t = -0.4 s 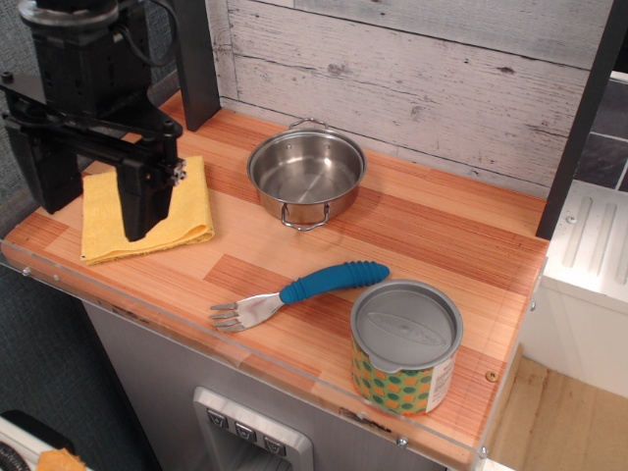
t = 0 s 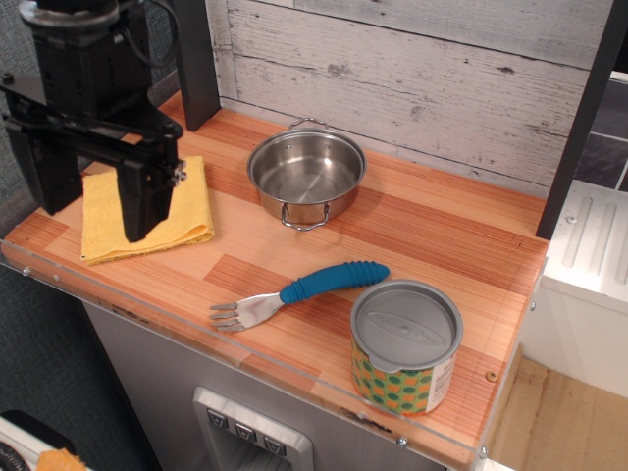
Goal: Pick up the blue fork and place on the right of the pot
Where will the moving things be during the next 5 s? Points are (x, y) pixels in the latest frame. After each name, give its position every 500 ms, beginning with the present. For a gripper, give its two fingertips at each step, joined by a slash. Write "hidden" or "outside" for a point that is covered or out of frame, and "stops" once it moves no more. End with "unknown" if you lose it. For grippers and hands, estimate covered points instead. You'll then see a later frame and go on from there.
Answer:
blue-handled fork: (300, 293) (300, 293) (300, 293) (300, 293) (300, 293) (299, 291) (287, 279) (292, 234) (332, 196) (397, 188) (430, 204)
black robot gripper: (52, 213)/(134, 241) (126, 223)/(190, 260) (200, 234)/(245, 279) (275, 244)/(300, 298) (304, 257)/(324, 311) (310, 271)/(326, 310) (299, 271)/(311, 293) (306, 224)/(324, 246) (341, 185)/(369, 203) (391, 178)/(425, 189) (415, 198)/(452, 200)

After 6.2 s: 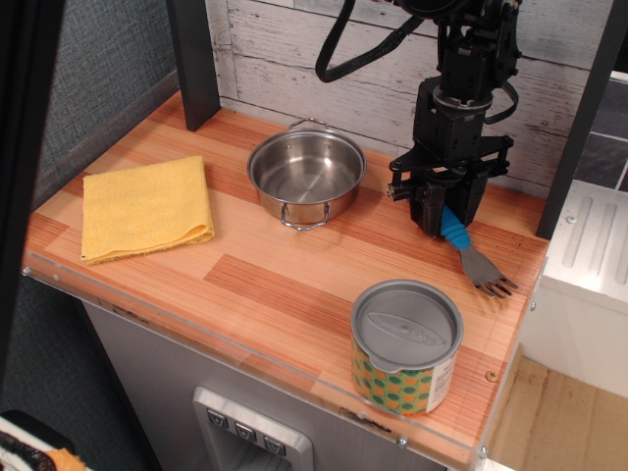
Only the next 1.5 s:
black robot gripper: (431, 235)/(462, 226) (383, 203)/(428, 201) (336, 171)/(394, 176) (288, 138)/(360, 151)

